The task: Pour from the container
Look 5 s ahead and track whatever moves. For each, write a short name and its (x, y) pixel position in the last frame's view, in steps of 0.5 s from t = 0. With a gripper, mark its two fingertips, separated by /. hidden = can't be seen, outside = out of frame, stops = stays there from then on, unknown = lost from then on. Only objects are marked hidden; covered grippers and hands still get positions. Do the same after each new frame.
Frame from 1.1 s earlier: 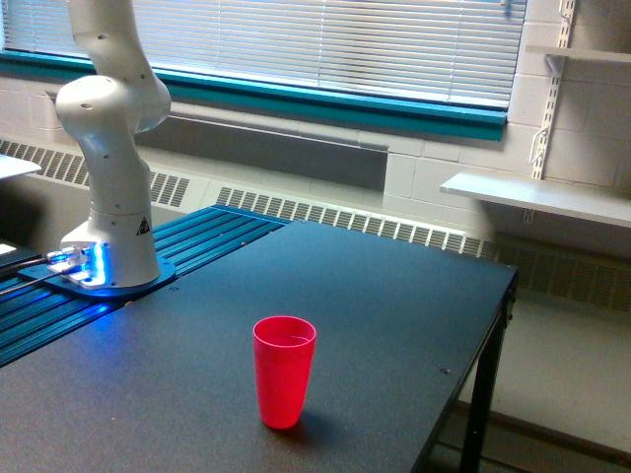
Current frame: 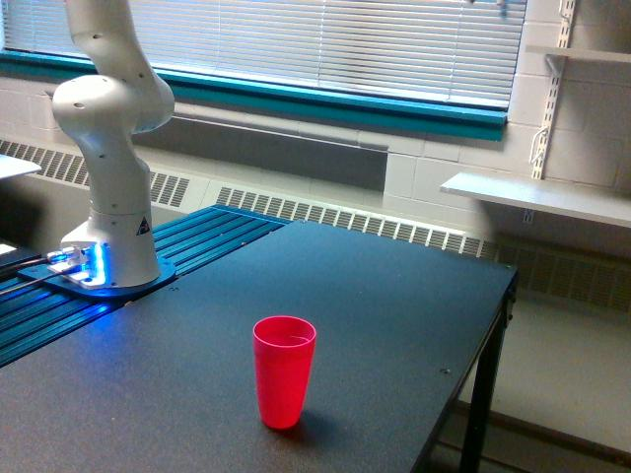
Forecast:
clear plastic cup: hidden hidden hidden (344, 40) (299, 82) (253, 123) (219, 162) (231, 192) (243, 221) (253, 247) (264, 265)
pile of brown almonds: hidden hidden hidden (328, 61) (287, 100) (245, 139) (214, 175) (224, 203) (236, 228) (246, 249) (255, 266)
gripper: outside outside (396, 6)/(399, 6) (334, 48)/(339, 48) (272, 93)/(277, 92) (228, 136)/(234, 135) (208, 181)/(214, 179) (216, 212)/(222, 210) (232, 231)/(238, 229) (242, 252)/(247, 250) (249, 268)/(254, 266)

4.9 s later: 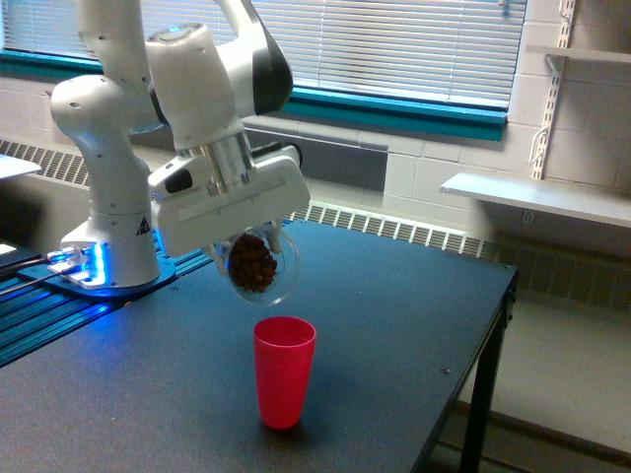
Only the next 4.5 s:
clear plastic cup: (260, 263) (277, 273) (294, 280) (298, 282) (294, 277) (291, 274) (288, 274) (281, 276) (279, 276) (284, 278)
pile of brown almonds: (251, 263) (270, 277) (289, 290) (296, 297) (291, 293) (284, 284) (281, 282) (272, 286) (269, 287) (275, 296)
gripper: (247, 265)/(252, 263) (260, 273)/(265, 271) (276, 277)/(281, 275) (281, 279)/(286, 277) (277, 273)/(283, 271) (274, 267)/(279, 266) (273, 267)/(278, 266) (265, 270)/(270, 269) stops

